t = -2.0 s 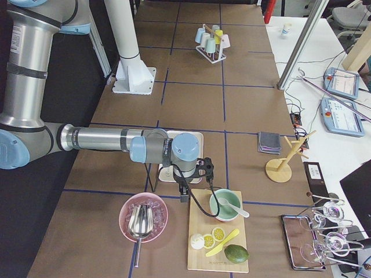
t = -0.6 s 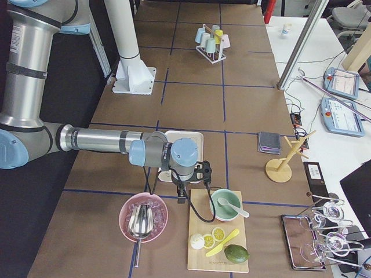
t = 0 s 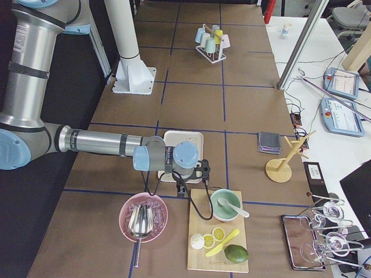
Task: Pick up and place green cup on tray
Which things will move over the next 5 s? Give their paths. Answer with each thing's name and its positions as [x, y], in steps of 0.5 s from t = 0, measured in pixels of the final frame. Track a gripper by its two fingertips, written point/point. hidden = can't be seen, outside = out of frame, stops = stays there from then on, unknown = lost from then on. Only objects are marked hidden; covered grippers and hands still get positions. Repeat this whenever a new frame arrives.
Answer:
cream rectangular tray: [182, 156] [182, 156] [182, 156] [182, 156] [182, 156] [182, 156] [182, 153] [182, 150] [183, 137] [188, 112] [194, 91]
robot's right gripper: [179, 172]/[180, 192] [182, 171]/[182, 189] [180, 171]/[180, 189] [180, 171]/[180, 188] [182, 172]/[181, 188] [183, 173]/[183, 186] [182, 176]/[182, 185] [181, 180]/[181, 181] [183, 159]/[183, 160] [189, 131]/[189, 132] [193, 106]/[193, 107]

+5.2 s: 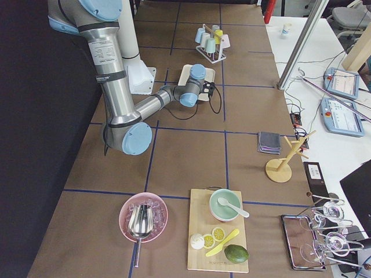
robot's left gripper: outside outside outside outside outside outside [212, 1]/[204, 5] [212, 13]/[202, 17] [215, 17]/[204, 23] [213, 26]/[201, 32] [216, 30]/[206, 32]
robot's right gripper: [194, 99]/[194, 100] [190, 95]/[189, 95] [189, 96]/[189, 97] [189, 97]/[189, 98] [190, 94]/[189, 99] [195, 89]/[193, 102] [197, 94]/[195, 107] [198, 97]/[195, 110] [199, 100]/[195, 113] [201, 102]/[197, 116] [205, 107]/[201, 121]

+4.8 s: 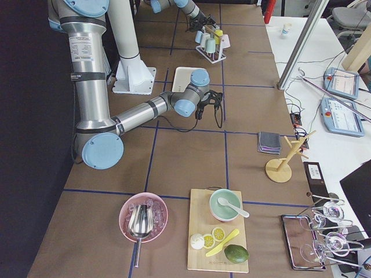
robot's left gripper: [214, 28]/[204, 32] [216, 34]/[207, 33] [213, 42]/[206, 39] [212, 46]/[205, 43] [212, 49]/[205, 45] stops
robot's right gripper: [204, 104]/[200, 118] [205, 111]/[200, 125] [204, 116]/[198, 130] stops

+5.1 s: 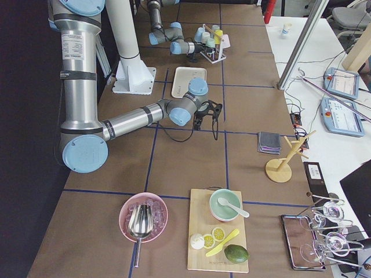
pale green cup: [210, 45] [210, 45] [210, 45] [210, 39] [210, 34] [209, 31] [204, 36] [201, 44] [199, 55] [197, 62] [196, 66]
robot's left gripper: [214, 49]/[208, 45] [214, 50]/[207, 45] [214, 49]/[208, 45] [215, 48]/[209, 45] [215, 42]/[210, 40] [213, 31]/[208, 31] [209, 31]/[202, 36] [206, 40]/[199, 48] [203, 55]/[197, 61] [200, 65]/[194, 70] [197, 70]/[191, 74]
robot's right gripper: [204, 115]/[199, 128] [204, 115]/[199, 128] [204, 115]/[198, 128] [204, 115]/[198, 128] [204, 115]/[198, 128] [204, 114]/[198, 128] [206, 115]/[200, 128] [212, 116]/[205, 131] [210, 129]/[205, 145] [197, 151]/[195, 168] [192, 164]/[192, 183]

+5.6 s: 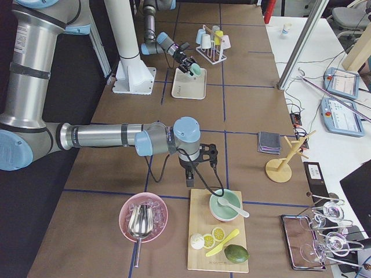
pale green cup: [194, 70] [193, 72] [192, 74] [192, 75] [191, 76] [191, 78] stops

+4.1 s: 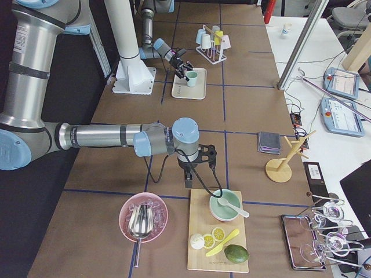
robot's left gripper: [195, 75]/[189, 81] [195, 74]/[188, 80] [196, 67]/[188, 73] [202, 56]/[193, 63] [214, 39]/[206, 48] [223, 27]/[217, 38] [229, 10]/[224, 19] [218, 1]/[216, 7] outside outside outside
robot's right gripper: [189, 166]/[190, 185] [189, 166]/[189, 185] [189, 165]/[190, 184] [190, 165]/[190, 184] [190, 165]/[190, 184] [189, 167]/[189, 186] [189, 167]/[189, 186] [188, 167]/[188, 186] [189, 168]/[188, 188] [191, 170]/[190, 190] [191, 175]/[190, 195]

